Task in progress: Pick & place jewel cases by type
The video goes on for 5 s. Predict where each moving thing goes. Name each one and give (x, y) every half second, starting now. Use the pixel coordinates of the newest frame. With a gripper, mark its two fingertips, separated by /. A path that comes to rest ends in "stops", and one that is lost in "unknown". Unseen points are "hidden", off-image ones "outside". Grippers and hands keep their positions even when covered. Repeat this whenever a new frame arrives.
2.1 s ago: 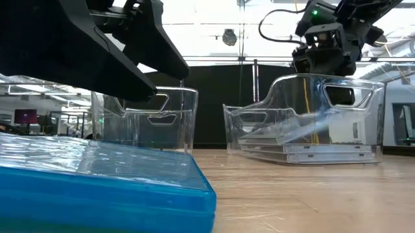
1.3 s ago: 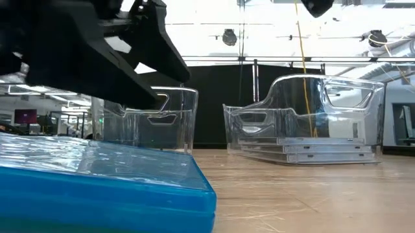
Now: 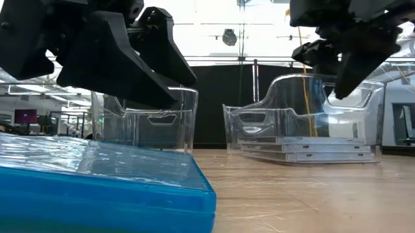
translucent blue disc case: (84, 181) (84, 181) (84, 181) (84, 181) (84, 181) (84, 181) (84, 181) (85, 180) (91, 176) (97, 163) (104, 136)
left gripper: (174, 104)/(194, 81) (173, 104)/(193, 81) (170, 97)/(193, 76) (166, 76)/(193, 63) (161, 55)/(193, 50) (135, 70)/(151, 66) (95, 107)/(82, 99) (60, 138)/(26, 127) (48, 145)/(24, 133) (38, 136)/(19, 129) (30, 101)/(10, 113)
right gripper: (340, 98)/(320, 97) (318, 100)/(315, 99) (303, 92)/(307, 89) (300, 67)/(298, 61) (296, 42)/(288, 32) (302, 32)/(292, 21) (315, 32)/(306, 22) (325, 32)/(318, 22) (323, 28)/(317, 18) stops

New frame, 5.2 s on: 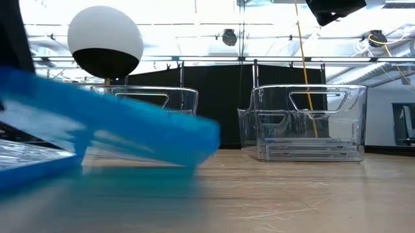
translucent blue disc case: (107, 126) (107, 111) (101, 81) (149, 61) (154, 1) hidden (215, 4) (226, 23) (181, 38) (142, 61) (143, 78)
translucent blue disc case: (23, 163) (13, 156) stops
left gripper: (27, 87)/(6, 107) (19, 58)/(8, 71) outside outside outside outside outside (211, 8)/(204, 4) (161, 18)/(154, 14) (118, 44)/(112, 38) (120, 59)/(115, 53)
right gripper: (322, 25)/(317, 16) (322, 25)/(317, 16) (322, 25)/(317, 16) (322, 25)/(317, 16) (322, 26)/(317, 16) (323, 30)/(317, 19) (324, 31)/(318, 19) (333, 19)/(329, 10) (336, 19)/(331, 9) (332, 25)/(327, 15) (325, 33)/(319, 21)

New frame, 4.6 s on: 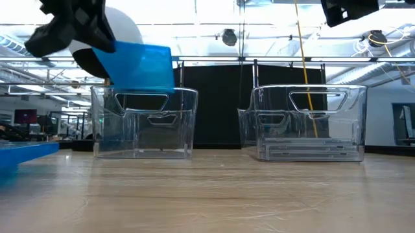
translucent blue disc case: (137, 67) (145, 81) (150, 92) (154, 100) (150, 118) (145, 121) (140, 142) (138, 153) stops
clear plastic bin with handles: (144, 122) (144, 122) (144, 122) (144, 122) (144, 122) (138, 119) stops
left gripper: (112, 50)/(107, 45) (122, 61)/(117, 55) (129, 70)/(124, 64) (133, 79)/(128, 73) (127, 94)/(123, 88) (120, 103)/(116, 95) (126, 87)/(138, 90) (109, 40)/(96, 35) outside outside outside
right gripper: (331, 27)/(326, 16) (323, 35)/(318, 23) (322, 36)/(316, 24) (321, 35)/(316, 23) (319, 32)/(315, 20) (319, 31)/(314, 19) (319, 31)/(314, 19) (319, 31)/(314, 19) (319, 28)/(314, 17) (318, 26)/(314, 16) (315, 26)/(311, 15)

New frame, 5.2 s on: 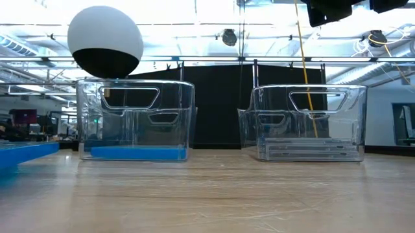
translucent blue disc case: (12, 154) (12, 154) (12, 154) (12, 154) (12, 154) (12, 154) (13, 155) (16, 161) (5, 149) (2, 147) (1, 147)

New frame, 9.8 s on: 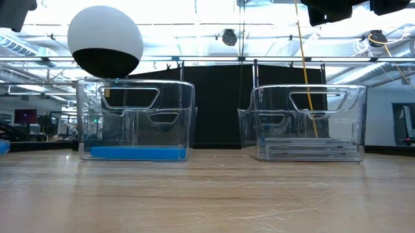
translucent blue disc case: (3, 147) (4, 147) (6, 147) (6, 147) (6, 147) (6, 147) (6, 147) (6, 147) (6, 147) (8, 148) (14, 151)
right gripper: (313, 26)/(309, 15) (308, 31)/(302, 13) (303, 35)/(296, 10) (274, 63)/(261, 3) (143, 35)/(168, 1) (55, 55)/(54, 0) (7, 98)/(0, 22) (0, 129)/(0, 57) (0, 133)/(0, 66) (0, 133)/(0, 69) (0, 131)/(0, 70)

